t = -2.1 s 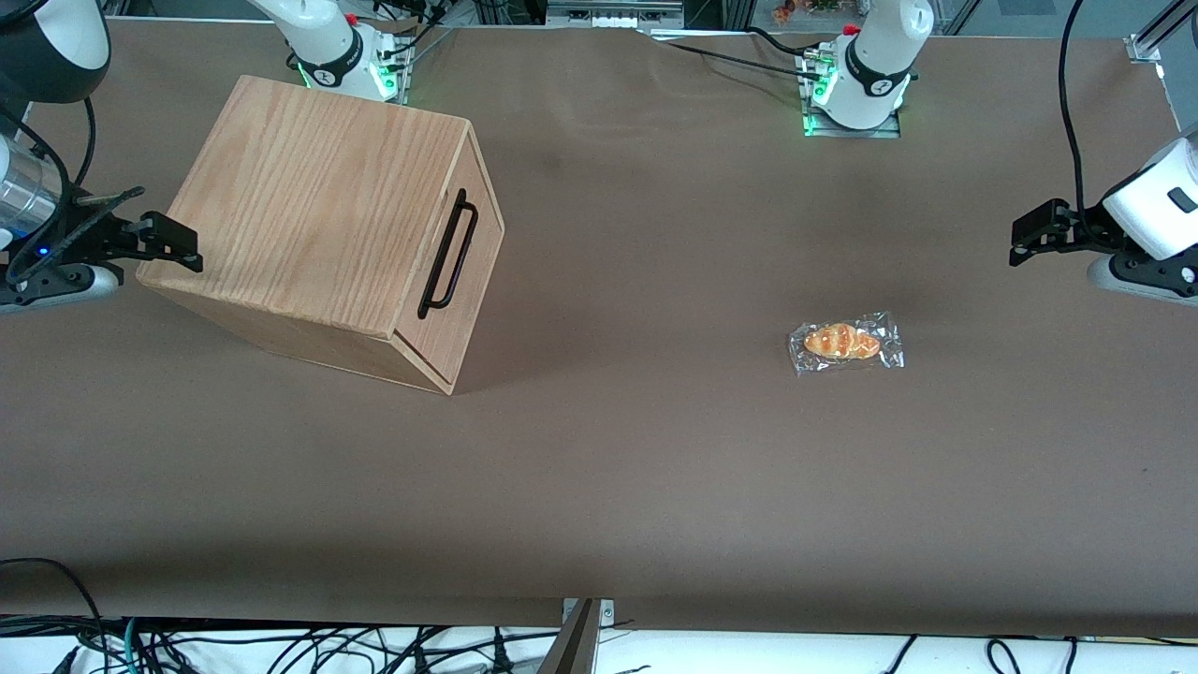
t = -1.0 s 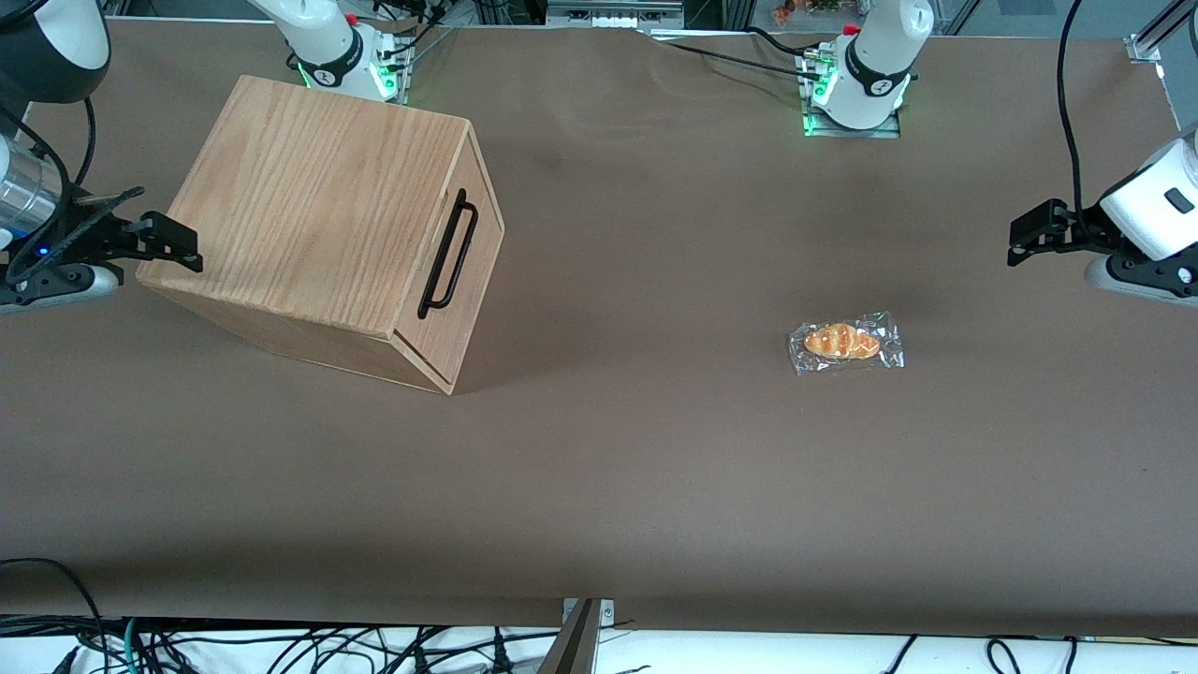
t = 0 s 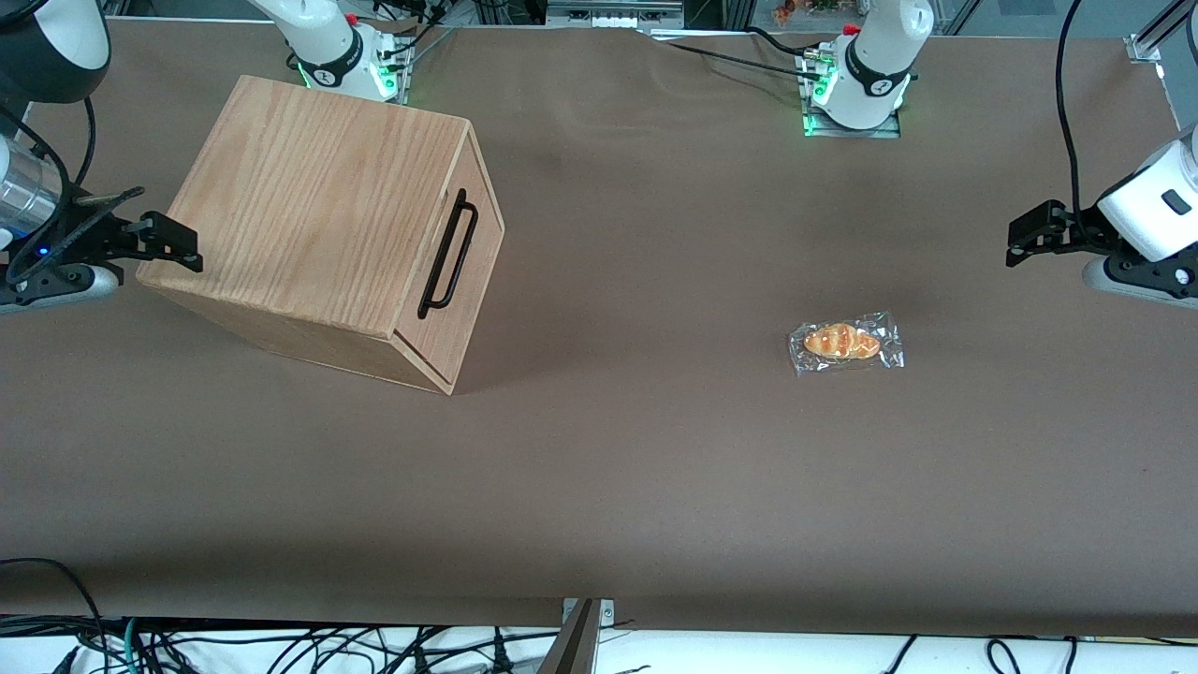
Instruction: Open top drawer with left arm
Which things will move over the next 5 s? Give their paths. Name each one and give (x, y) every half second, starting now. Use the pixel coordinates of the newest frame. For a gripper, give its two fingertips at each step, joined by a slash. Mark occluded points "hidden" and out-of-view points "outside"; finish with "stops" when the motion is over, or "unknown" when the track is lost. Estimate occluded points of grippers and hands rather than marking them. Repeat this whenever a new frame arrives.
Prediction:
gripper: (1013, 260)/(1092, 275) (1013, 260)/(1092, 276) (1012, 260)/(1092, 276) (1012, 260)/(1092, 276) (957, 265)/(1022, 283) (773, 266)/(820, 286) (562, 256)/(617, 260) (489, 236)/(541, 235) (462, 226)/(515, 233) stops

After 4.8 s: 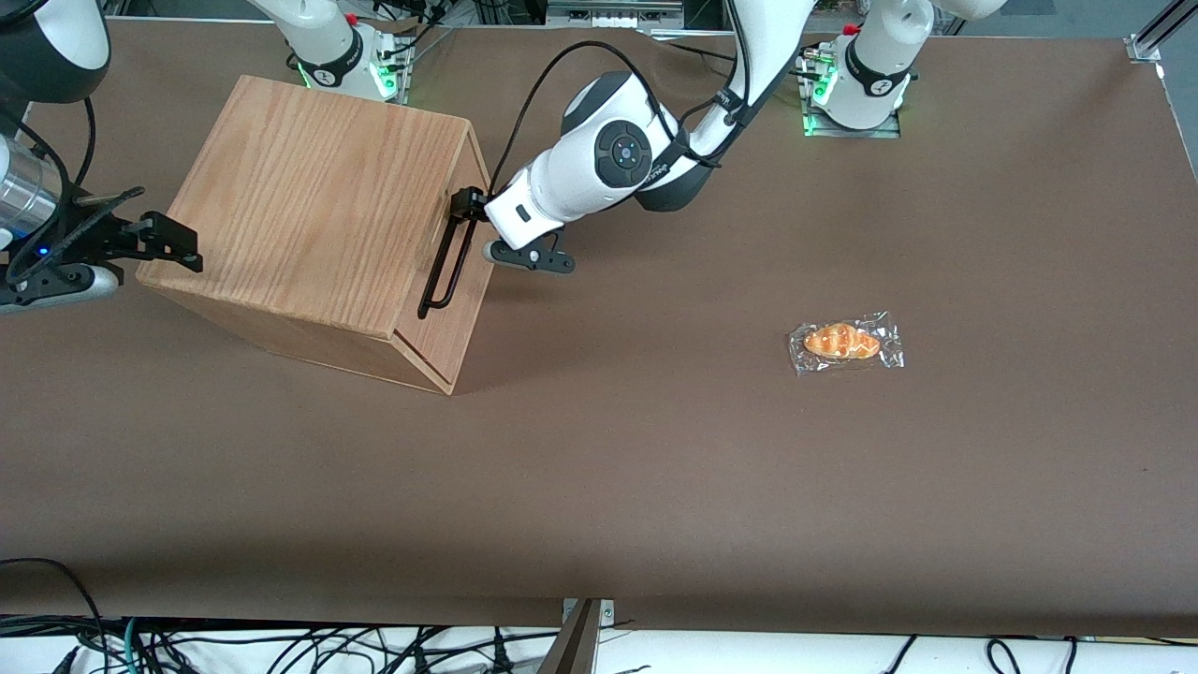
wooden top drawer with black handle: (363, 241) (364, 241) (368, 243) (406, 251) (436, 258) (451, 261) (461, 264) stops
gripper: (458, 218)/(510, 230) (463, 223)/(516, 236) (468, 225)/(521, 241) (499, 250)/(552, 264) (526, 269)/(579, 281) (540, 273)/(592, 286) (548, 278)/(601, 291) (551, 275)/(604, 287) (618, 310)/(672, 314) (854, 365)/(907, 368) (951, 367)/(1009, 373)

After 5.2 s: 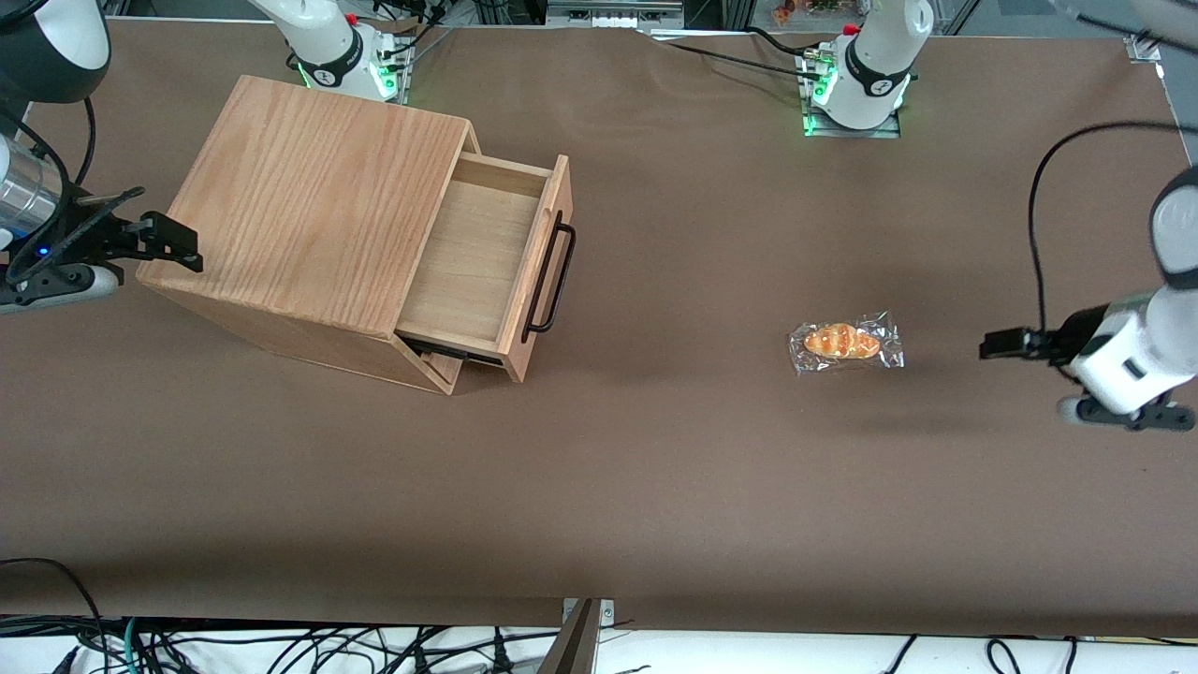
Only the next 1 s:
gripper: (986, 350)/(1051, 356) (1001, 216)/(1080, 227) (999, 221)/(1078, 233)

